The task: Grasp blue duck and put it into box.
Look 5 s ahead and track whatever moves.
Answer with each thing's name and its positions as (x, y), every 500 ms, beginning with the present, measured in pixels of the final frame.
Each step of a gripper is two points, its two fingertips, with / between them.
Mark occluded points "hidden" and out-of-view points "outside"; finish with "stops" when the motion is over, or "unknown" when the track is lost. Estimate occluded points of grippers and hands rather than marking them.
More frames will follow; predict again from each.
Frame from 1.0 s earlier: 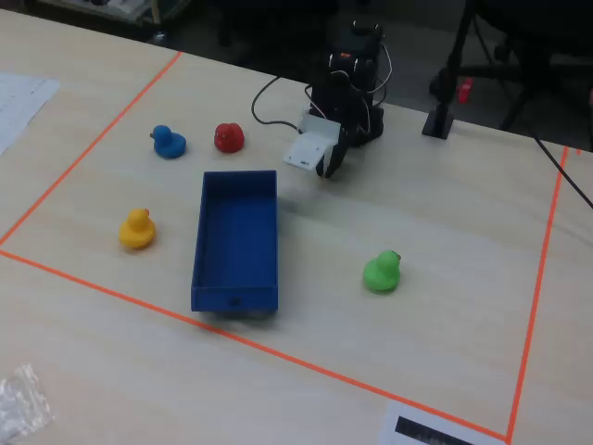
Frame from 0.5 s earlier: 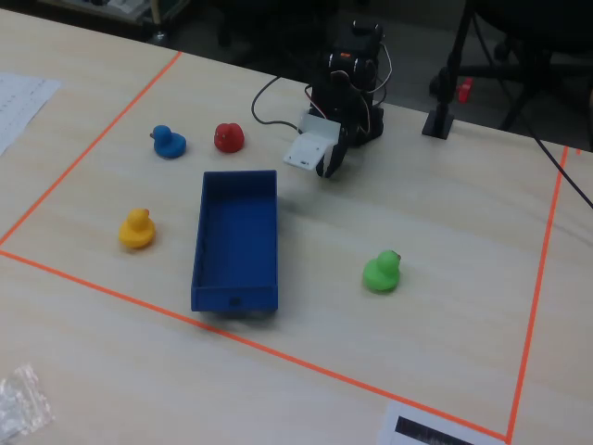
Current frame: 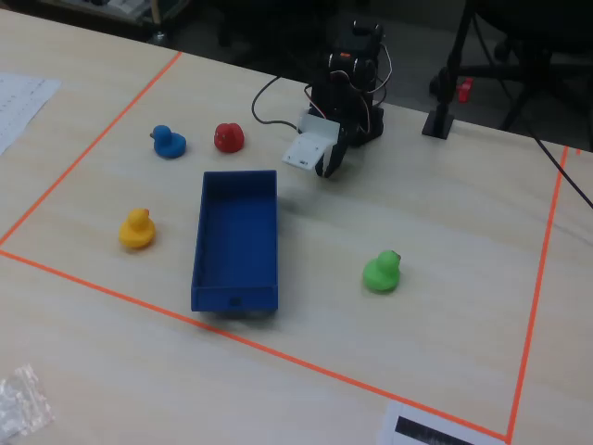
blue rubber duck: (169, 143) (169, 143) (169, 143) (169, 143) (169, 143) (169, 143) (169, 143) (169, 141) (169, 138) (170, 135) (206, 183)
gripper: (323, 177)/(323, 177) (268, 153)/(270, 155) (137, 70)/(139, 85) (118, 94)/(117, 112) (121, 108)/(118, 130) (144, 121)/(142, 143) (153, 134)/(151, 156) (163, 139)/(163, 155) (161, 134)/(160, 140) (164, 147)/(164, 150) (237, 209)/(239, 212)

